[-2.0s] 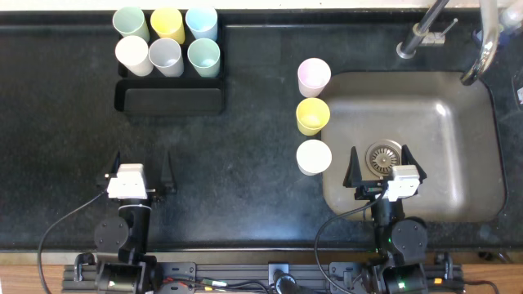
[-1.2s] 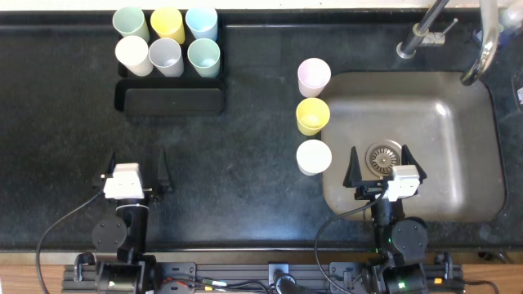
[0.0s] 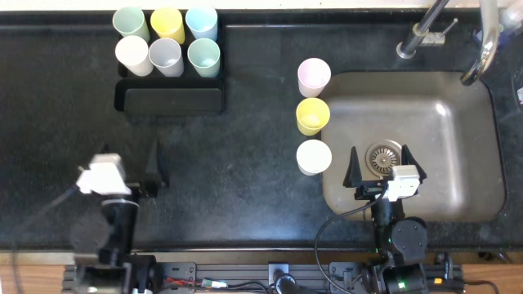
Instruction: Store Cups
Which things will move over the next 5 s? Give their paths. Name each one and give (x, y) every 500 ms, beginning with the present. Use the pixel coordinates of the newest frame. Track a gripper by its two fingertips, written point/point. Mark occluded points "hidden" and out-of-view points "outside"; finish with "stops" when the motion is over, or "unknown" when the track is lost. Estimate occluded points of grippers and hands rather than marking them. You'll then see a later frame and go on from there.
pink cup: (314, 78) (314, 78) (314, 78) (314, 78) (314, 78) (310, 72) (280, 66) (215, 71) (150, 77) (126, 81) (128, 84)
left gripper: (106, 143)/(155, 137) (143, 75)/(190, 71) (251, 65)/(292, 66) (278, 70)/(310, 70) (287, 76)/(309, 76) (294, 71)/(301, 71) (263, 65)/(270, 65) (198, 72)/(204, 71) (132, 78)/(139, 78) (108, 83)/(114, 82) (110, 87)/(116, 86)

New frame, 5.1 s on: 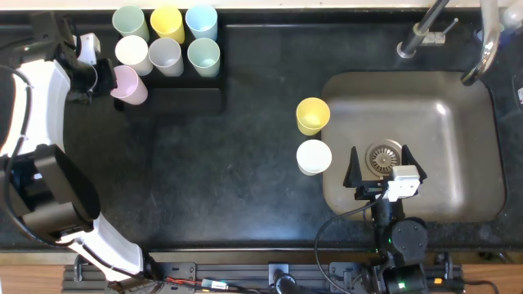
yellow cup: (312, 116) (312, 116) (312, 116) (312, 116) (312, 116) (312, 116) (313, 118) (308, 115) (261, 85) (155, 57) (154, 73)
left gripper: (110, 87)/(117, 87) (112, 77)/(131, 76) (115, 67)/(146, 66) (117, 57)/(160, 56) (268, 103)/(309, 106) (289, 114)/(315, 116) (296, 116)/(309, 118) (292, 110)/(299, 112) (244, 81)/(250, 83) (137, 61)/(144, 60) (138, 79)/(145, 76)

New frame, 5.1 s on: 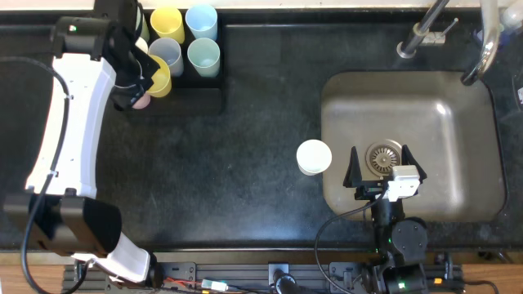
yellow cup: (154, 76) (157, 76) (162, 80) (165, 84) (166, 87) stops
left gripper: (138, 82)/(145, 79) (141, 78)/(147, 78) (145, 82)/(152, 82) (148, 85)/(156, 85) (148, 87)/(160, 87) (128, 63)/(150, 62) (95, 22)/(130, 18) (69, 78)/(125, 63) (98, 145)/(144, 137) (120, 149)/(164, 146) (127, 149)/(172, 151)

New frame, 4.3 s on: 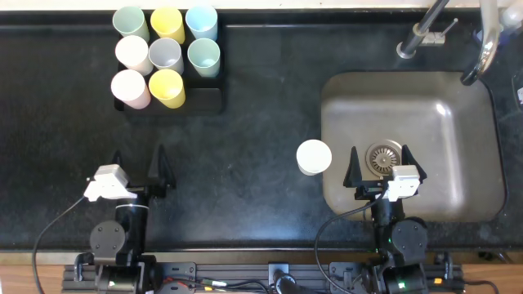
white cup: (314, 157) (314, 157) (314, 157) (314, 157) (314, 157) (314, 157) (314, 157) (314, 157) (313, 156) (307, 135) (282, 67)
left gripper: (118, 149)/(161, 145) (124, 149)/(169, 149) (131, 149)/(177, 153) (135, 149)/(181, 156) stops
right gripper: (354, 146)/(404, 145) (354, 146)/(404, 145) (354, 146)/(404, 145) (354, 146)/(404, 145) (354, 146)/(406, 145) (357, 129)/(409, 127) (338, 142)/(387, 139) (321, 151)/(361, 147) (321, 151)/(335, 148) (317, 133)/(324, 132) (297, 70)/(304, 68)

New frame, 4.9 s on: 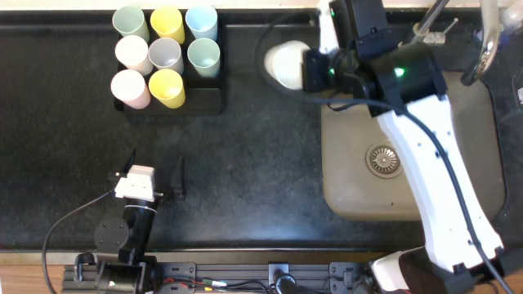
white cup: (288, 65) (254, 76) (220, 88) (209, 94) (206, 93) stops
right gripper: (305, 69)/(312, 67) (267, 77)/(274, 74) (229, 85)/(235, 81) (216, 91)/(222, 86) (213, 93)/(228, 83) (216, 82)/(249, 64) (310, 65)/(361, 56) (338, 114)/(391, 105) (337, 146)/(386, 136) (335, 152)/(384, 142) (335, 153)/(383, 143)

